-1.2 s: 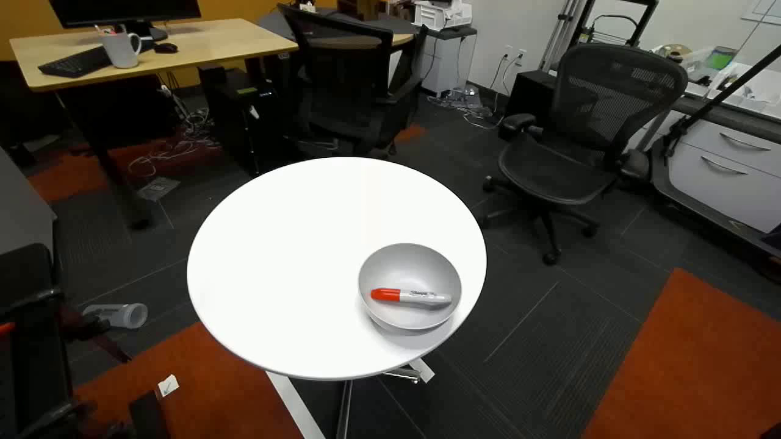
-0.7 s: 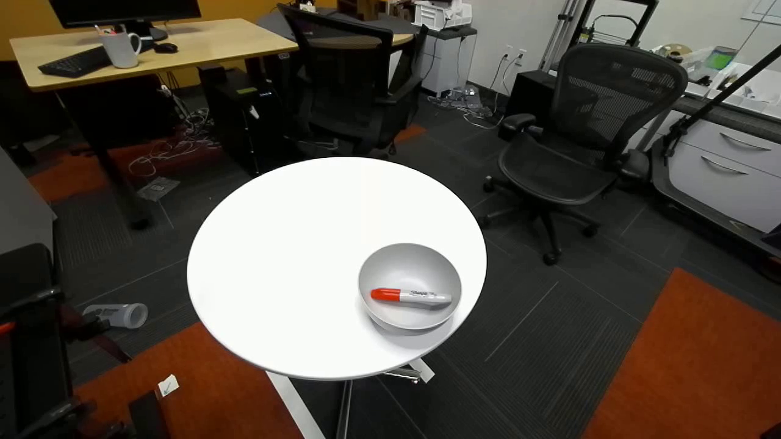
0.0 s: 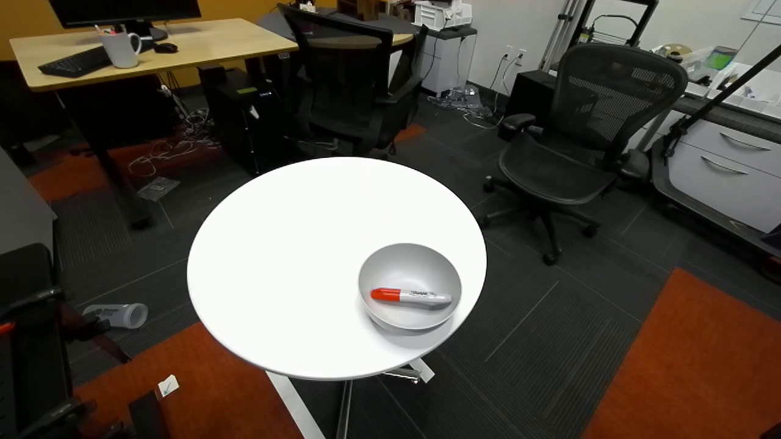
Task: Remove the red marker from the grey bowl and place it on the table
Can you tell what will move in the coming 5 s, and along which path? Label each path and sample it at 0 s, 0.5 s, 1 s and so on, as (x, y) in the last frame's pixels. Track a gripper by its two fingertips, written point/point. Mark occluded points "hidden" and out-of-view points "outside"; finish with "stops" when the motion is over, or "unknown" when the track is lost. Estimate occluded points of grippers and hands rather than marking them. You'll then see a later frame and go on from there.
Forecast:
gripper: outside (205, 18)/outside (304, 107)/(303, 66) (377, 177)/(376, 133) (411, 236)/(411, 191) (390, 260)/(393, 216) (391, 264)/(393, 220) (404, 275)/(405, 232) (415, 290)/(416, 247) (414, 308)/(412, 263) (412, 314)/(407, 271)

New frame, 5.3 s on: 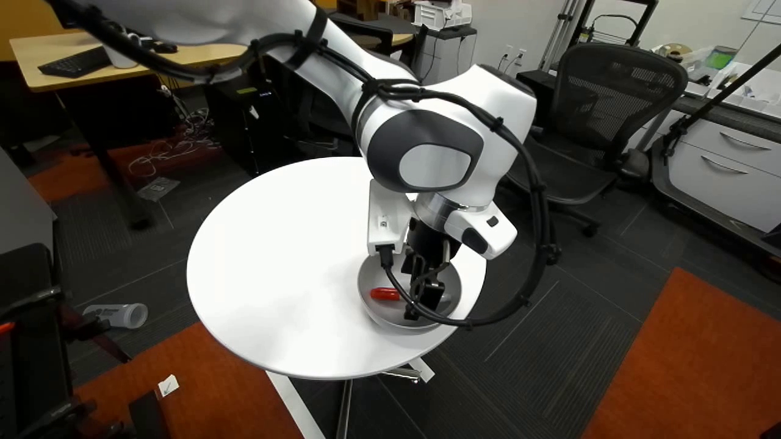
red-capped marker: (411, 296) (411, 297) (410, 301) (413, 290) (422, 257) (408, 237) (362, 239) (329, 245) (318, 281) (324, 297) (332, 310)
gripper: (411, 317)/(407, 274) (412, 322)/(406, 287) (405, 315)/(404, 304) (409, 302)/(408, 294) (422, 268)/(420, 260) (407, 248)/(405, 241) (363, 249)/(361, 242) (329, 255)/(326, 249) (313, 266)/(309, 254) (313, 270)/(304, 243) (314, 270)/(304, 242)

